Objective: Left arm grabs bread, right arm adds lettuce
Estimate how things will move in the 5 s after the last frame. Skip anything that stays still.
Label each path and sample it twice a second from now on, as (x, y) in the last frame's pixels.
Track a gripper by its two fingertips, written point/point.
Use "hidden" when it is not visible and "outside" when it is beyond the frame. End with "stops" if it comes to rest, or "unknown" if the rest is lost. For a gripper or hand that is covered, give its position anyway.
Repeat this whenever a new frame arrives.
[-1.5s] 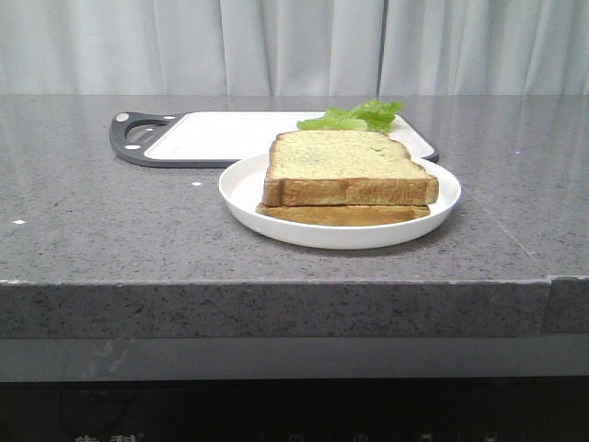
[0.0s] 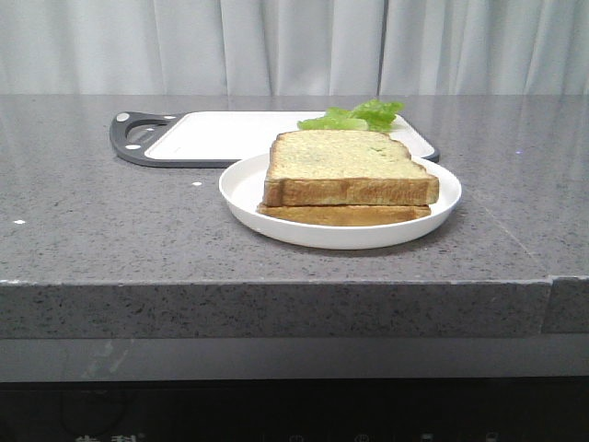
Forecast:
top bread slice: (348, 168) (348, 168) (348, 168) (348, 168) (348, 168) (348, 167) (346, 166) (278, 112) (126, 57) (71, 64) (70, 68)
robot's left gripper: outside outside outside outside (234, 116)/(282, 95) (268, 176)/(311, 158) (288, 164)/(293, 162) (248, 22)/(252, 20) outside outside outside
robot's right gripper: outside outside outside outside outside outside outside outside outside (557, 29)/outside (420, 42)/(452, 65)

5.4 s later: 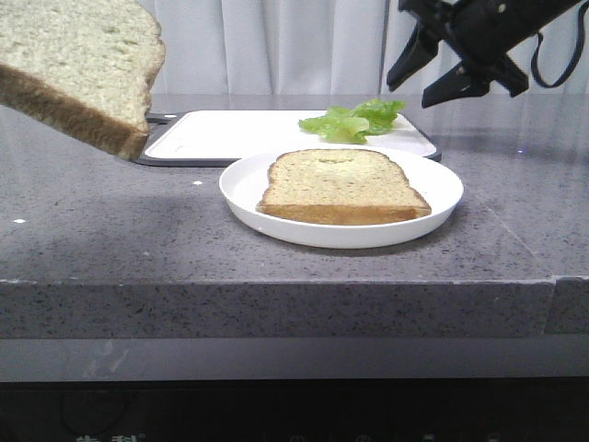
top bread slice: (69, 71) (69, 71) (69, 71) (69, 71) (69, 71) (69, 71) (70, 66) (184, 21) (259, 49) (310, 104) (343, 140)
green lettuce leaf: (352, 121) (343, 121) (336, 119) (323, 31) (305, 6) (322, 87) (325, 150) (327, 164) (327, 169) (326, 174) (326, 177)
robot's left gripper: outside outside outside outside outside outside outside outside (245, 26)/(247, 22) (286, 140)/(288, 137) (271, 137)/(295, 102)
robot's right gripper: (392, 83)/(420, 103) (361, 94)/(386, 115) (371, 118)/(373, 119) outside outside (389, 54)/(391, 58) (379, 137)/(382, 142) (424, 96)/(451, 131) outside outside outside

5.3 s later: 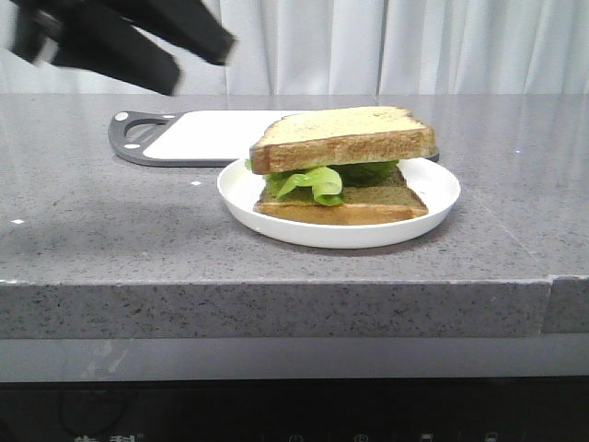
robot's left gripper: (186, 79)/(216, 47) outside outside stops

